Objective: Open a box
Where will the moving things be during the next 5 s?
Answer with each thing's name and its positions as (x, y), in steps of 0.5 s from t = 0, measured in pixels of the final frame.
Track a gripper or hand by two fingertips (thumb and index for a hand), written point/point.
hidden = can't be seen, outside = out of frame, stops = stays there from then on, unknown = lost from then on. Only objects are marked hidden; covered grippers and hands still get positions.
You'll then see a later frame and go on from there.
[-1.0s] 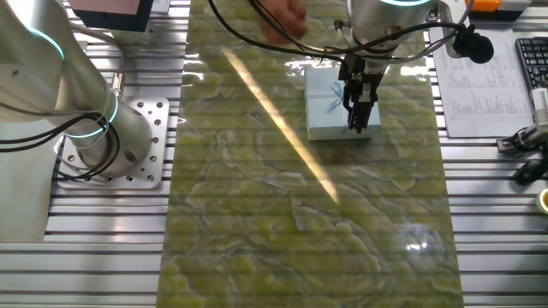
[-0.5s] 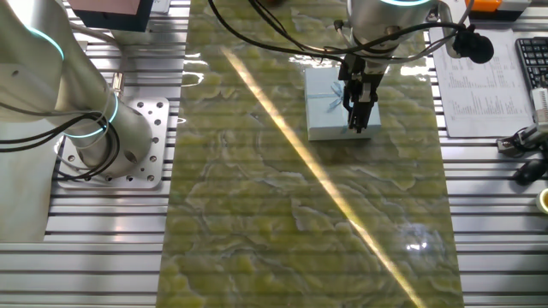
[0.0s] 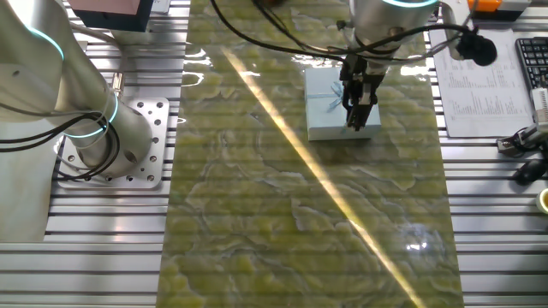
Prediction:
human hand: outside outside (334, 78)/(332, 98) (342, 86)/(336, 104) (342, 90)/(340, 107) (341, 91)/(338, 102) (341, 90)/(338, 101) (344, 87)/(341, 99) (346, 84)/(344, 96) (346, 80)/(343, 93) (339, 83)/(335, 97)
gripper: (348, 82)/(352, 124) (347, 96)/(349, 114) (353, 101)/(353, 101) (357, 98)/(357, 98) (357, 98)/(357, 98) (357, 98)/(357, 98) (357, 98)/(357, 98) (357, 97)/(357, 97) (357, 97)/(357, 97) (361, 95)/(361, 95) (363, 92)/(363, 92)

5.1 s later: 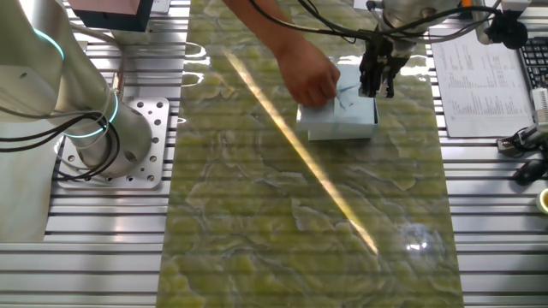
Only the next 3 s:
light blue box lid with ribbon bow: (337, 97) (330, 114) (329, 131) (330, 147) stops
human hand: (337, 84)/(333, 98) (331, 99)/(326, 115) (329, 119)/(324, 134) (329, 141)/(324, 156) (297, 101)/(285, 120) outside outside

